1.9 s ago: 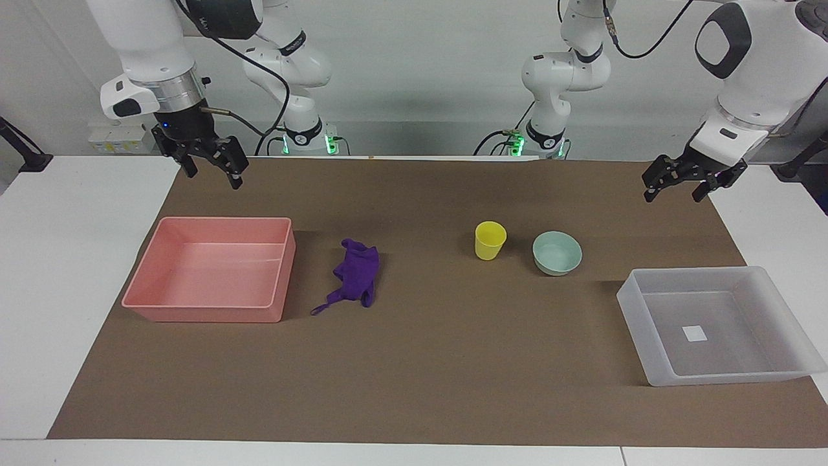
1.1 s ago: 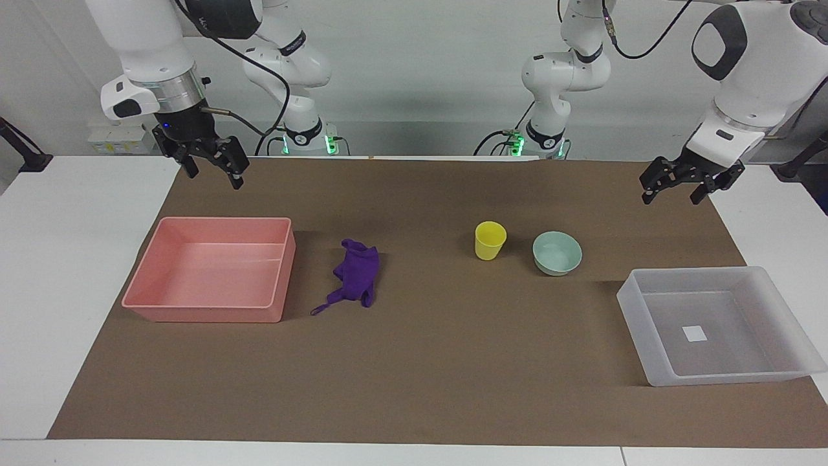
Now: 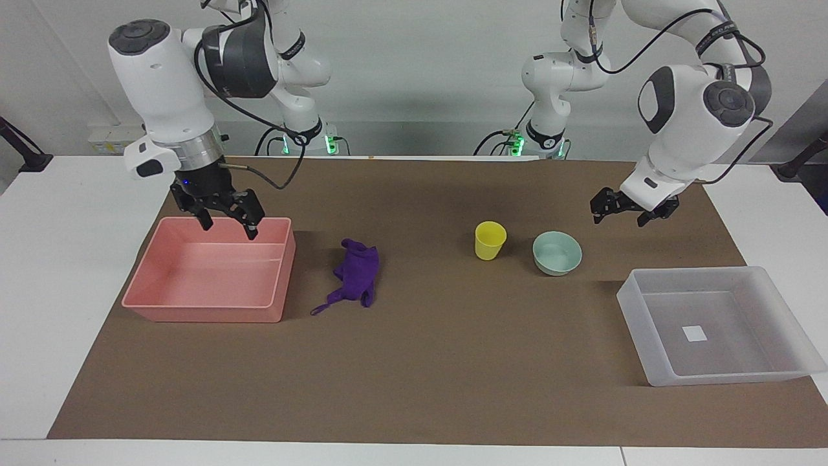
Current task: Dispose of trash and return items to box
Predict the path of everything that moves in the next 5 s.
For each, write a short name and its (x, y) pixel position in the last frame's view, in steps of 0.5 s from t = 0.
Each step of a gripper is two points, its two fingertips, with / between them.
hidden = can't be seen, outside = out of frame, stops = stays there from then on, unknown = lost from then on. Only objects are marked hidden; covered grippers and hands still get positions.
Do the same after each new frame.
purple cloth: (356, 274) (356, 274) (356, 274) (356, 276) (356, 278) (357, 278) (329, 267) (244, 252) (216, 253) (233, 269) (237, 273)
pale green bowl: (556, 252) (556, 252) (556, 252) (559, 251) (600, 237) (654, 249) (697, 272) (695, 303) (682, 323) stops
robot's left gripper: (599, 221)/(639, 223) (572, 250)/(607, 253) (564, 258)/(581, 259) (577, 259)/(578, 259) (627, 239)/(629, 239) (687, 255)/(688, 255) (740, 294)/(741, 294) (715, 317)/(716, 317) (695, 317)/(712, 318) (693, 290)/(733, 293) (613, 246)/(654, 249)
robot's right gripper: (210, 226)/(251, 235) (256, 271)/(297, 276) (294, 282)/(331, 287) (339, 273)/(374, 276) (355, 276)/(377, 277) (362, 272)/(364, 272) (293, 245)/(294, 245) (210, 242)/(211, 243) (207, 253)/(208, 254) (200, 253)/(218, 259) (172, 206)/(209, 216)

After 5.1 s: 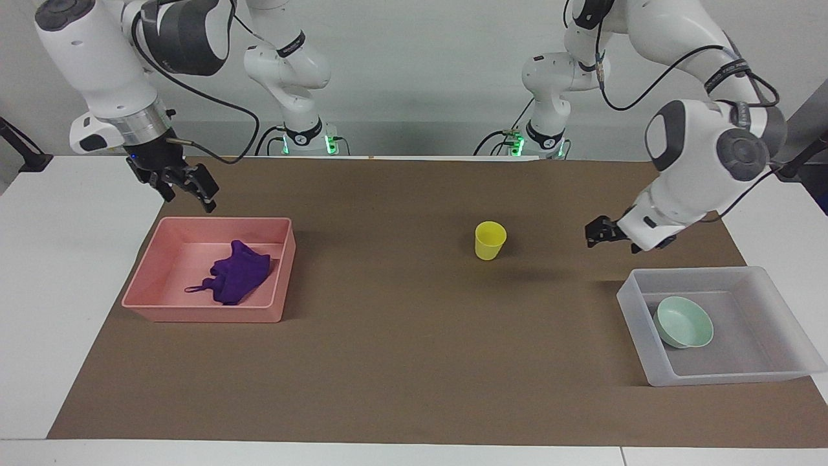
yellow cup: (489, 241) (489, 241) (489, 241) (488, 241) (489, 243) (573, 245) (642, 255) (697, 294) (688, 301) (680, 306) (679, 307)
robot's left gripper: (585, 244)/(625, 249) (483, 236)/(518, 248) (489, 237)/(520, 249) (494, 248)/(499, 251) (506, 255)/(507, 255) (607, 252)/(608, 252) (708, 278)/(710, 279) (711, 308)/(712, 308) (698, 308)/(699, 308) (683, 302)/(706, 309) (661, 242)/(708, 251)
robot's right gripper: (173, 197)/(211, 207) (187, 178)/(229, 186) (199, 176)/(242, 183) stops

